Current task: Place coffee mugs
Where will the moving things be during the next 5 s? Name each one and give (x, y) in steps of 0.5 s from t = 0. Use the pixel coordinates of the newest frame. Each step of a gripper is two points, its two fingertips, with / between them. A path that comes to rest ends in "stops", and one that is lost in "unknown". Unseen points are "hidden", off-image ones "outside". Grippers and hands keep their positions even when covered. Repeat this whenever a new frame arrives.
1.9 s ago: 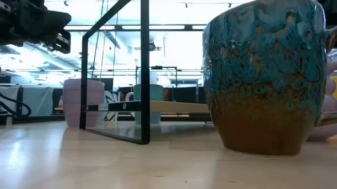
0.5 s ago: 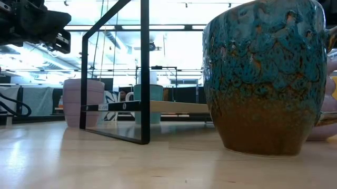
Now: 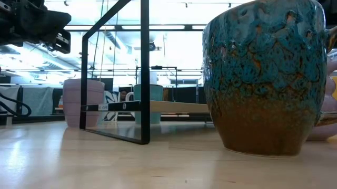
teal mug with white handle: (147, 104) (147, 104) (147, 104) (147, 104) (147, 104) (147, 104) (147, 104) (147, 104) (147, 104) (148, 104) (164, 80)
robot's left gripper: (69, 18)/(69, 18) (69, 18)/(69, 18) outside (90, 21)/(90, 21) (111, 32)/(111, 32) (134, 45)/(134, 45) (146, 59)/(147, 58) (157, 74)/(161, 72) (152, 93)/(155, 93) (152, 94)/(152, 94) (167, 68)/(167, 68)
robot's right gripper: (248, 37)/(248, 44) (248, 37)/(248, 44) (248, 37)/(248, 44) (249, 34)/(248, 42) (249, 34)/(247, 43) (253, 4)/(248, 12) (242, 17)/(238, 22) (235, 24)/(232, 27) (236, 23)/(232, 27) (236, 24)/(232, 28) (239, 26)/(235, 31)

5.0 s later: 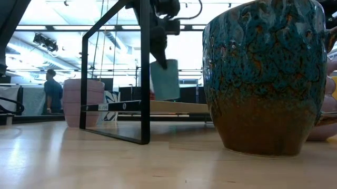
teal mug with white handle: (164, 80) (190, 78) (198, 83) (200, 86) (201, 87) (201, 87) (201, 87) (201, 87) (201, 87) (203, 87) (204, 87)
robot's left gripper: (167, 68)/(167, 68) (197, 59)/(196, 59) (202, 74)/(202, 74) (202, 75)/(202, 75) (206, 74)/(206, 74) (211, 61)/(212, 61) (184, 59)/(182, 58) (176, 68)/(176, 68) (185, 81)/(188, 81) (169, 75)/(171, 74) (131, 77)/(134, 78)
robot's right gripper: (239, 26)/(235, 31) (250, 15)/(246, 20) (250, 17)/(246, 22) (250, 18)/(246, 23) (251, 16)/(247, 21) (251, 17)/(247, 22) (251, 18)/(247, 23) (252, 17)/(247, 22) stops

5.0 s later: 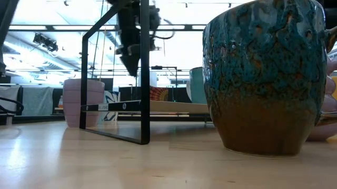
blue and white leaf-patterned mug: (108, 107) (108, 107) (109, 106) (112, 106) (141, 85) (162, 77) (169, 76) (177, 77) (176, 84) (181, 84) (183, 85)
robot's left gripper: (131, 77)/(134, 78) (115, 87)/(121, 88) (111, 98)/(118, 99) (117, 101)/(118, 101) (153, 70)/(154, 70) (173, 64)/(173, 64) (179, 61)/(179, 60) (186, 65)/(186, 64) (182, 77)/(183, 77) (189, 76)/(190, 75) (191, 79)/(192, 79)
robot's right gripper: (253, 14)/(247, 20) (252, 14)/(247, 19) (252, 14)/(247, 19) (252, 14)/(247, 18) (250, 14)/(246, 18) (248, 7)/(245, 10) (243, 10)/(240, 12) (239, 12)/(237, 14) stops

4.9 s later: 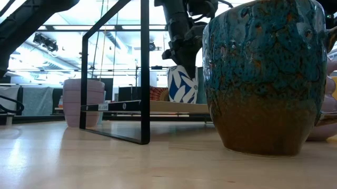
light blue mug: (93, 107) (93, 107) (93, 107) (93, 107) (93, 107) (93, 107) (93, 107) (94, 107) (99, 104) (117, 88) (135, 70)
robot's left gripper: (191, 79)/(192, 79) (190, 79)/(194, 78) (186, 65)/(191, 61) (151, 51)/(155, 50) (109, 69)/(115, 69) (98, 88)/(106, 87) (97, 98)/(104, 98) (98, 105)/(103, 105) (103, 104)/(104, 104) (126, 83)/(126, 83) (132, 64)/(132, 64)

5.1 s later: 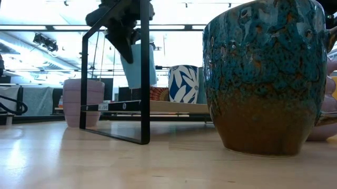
light blue mug: (138, 66) (137, 66) (145, 73) (149, 81) (154, 82) (158, 83) stops
robot's left gripper: (133, 63)/(132, 63) (139, 58)/(139, 58) (153, 66)/(153, 66) (156, 77)/(157, 77) (163, 78)/(164, 78) (166, 78)/(168, 77) (165, 76)/(171, 72) (160, 59)/(165, 55) (158, 49)/(160, 48) (152, 40)/(152, 39) (141, 41)/(142, 40)

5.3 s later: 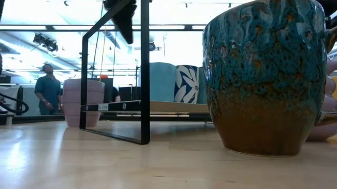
robot's left gripper: (129, 44)/(130, 44) (102, 59)/(103, 59) (117, 69)/(119, 68) (132, 49)/(134, 48) (127, 47)/(129, 47) (130, 37)/(130, 35) (130, 39)/(131, 37) (130, 40)/(131, 38) (130, 41)/(131, 39) stops
robot's right gripper: (237, 15)/(234, 17) (237, 15)/(234, 17) (236, 17)/(233, 19) (219, 34)/(220, 37) (233, 37)/(235, 42) (282, 31)/(285, 40) (320, 47)/(322, 50) (329, 76)/(331, 77) (336, 77)/outside (305, 60)/(312, 64) (322, 88)/(328, 88)

